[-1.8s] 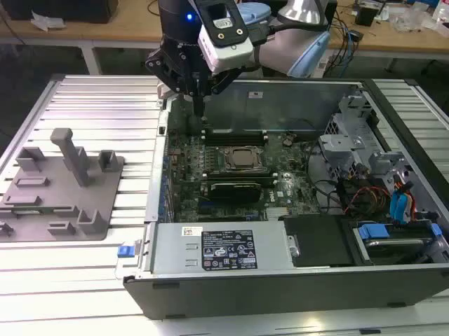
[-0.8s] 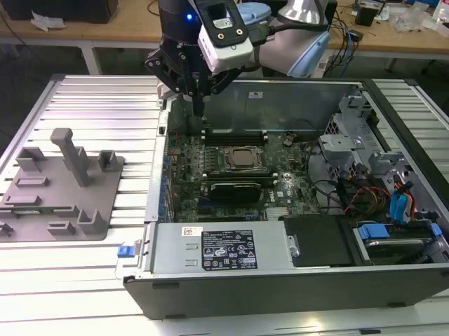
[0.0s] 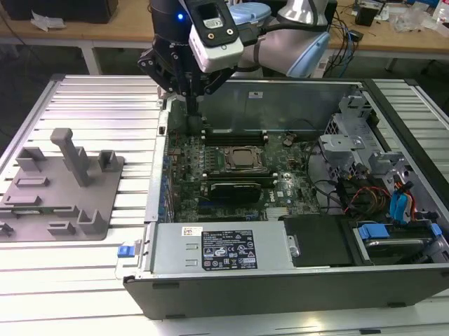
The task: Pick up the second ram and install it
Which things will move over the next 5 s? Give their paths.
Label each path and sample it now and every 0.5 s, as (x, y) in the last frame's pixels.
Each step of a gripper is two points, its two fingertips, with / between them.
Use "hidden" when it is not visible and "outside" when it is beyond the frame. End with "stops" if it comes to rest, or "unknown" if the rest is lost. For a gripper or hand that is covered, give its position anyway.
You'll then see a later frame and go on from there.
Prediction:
gripper: (192, 122)/(192, 122) (184, 122)/(184, 122) (178, 122)/(178, 122) (172, 122)/(172, 122) (168, 122)/(168, 122) (160, 122)/(160, 122) (153, 122)/(153, 122) (142, 122)/(142, 122) (128, 122)/(128, 122) (112, 122)/(112, 122) (94, 124)/(94, 124)

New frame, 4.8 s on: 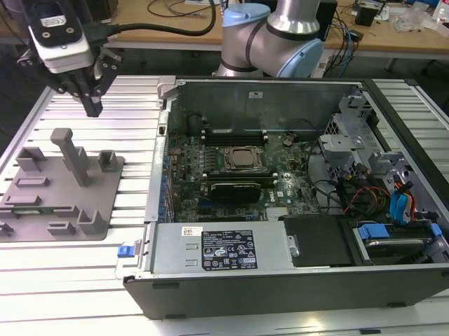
gripper: (100, 123)/(100, 123) (87, 124)/(87, 124) (69, 125)/(69, 125) (57, 126)/(57, 126) (42, 127)/(42, 127) (25, 128)/(25, 128) (3, 130)/(3, 130) (2, 140)/(2, 140) (2, 149)/(2, 149) (2, 154)/(2, 154) (3, 160)/(3, 160)

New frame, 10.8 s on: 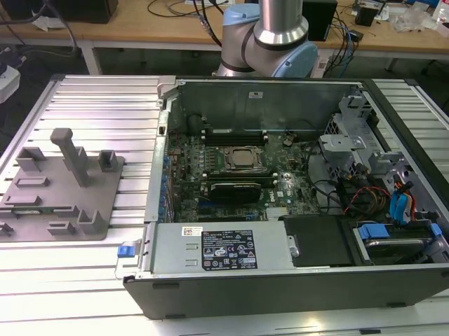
gripper: outside outside outside (0, 169)/(0, 169) (1, 170)/(1, 170) (2, 172)/(2, 172) (5, 175)/(5, 175) (7, 179)/(7, 179) (9, 181)/(9, 181) (11, 184)/(11, 184) (13, 186)/(13, 186)

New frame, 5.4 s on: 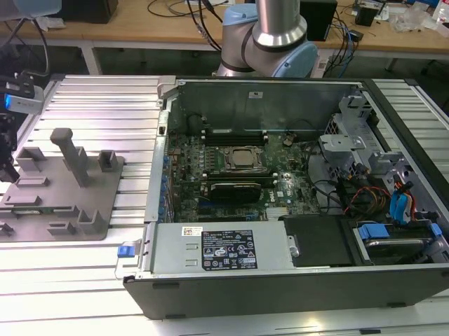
gripper: (14, 187)/(14, 187) (17, 191)/(17, 191) (19, 194)/(19, 194) (20, 199)/(20, 199) (22, 204)/(22, 204) (23, 207)/(23, 207) (24, 209)/(24, 209) (25, 210)/(25, 210) (25, 210)/(25, 210) (26, 209)/(24, 212) (28, 205)/(22, 216)

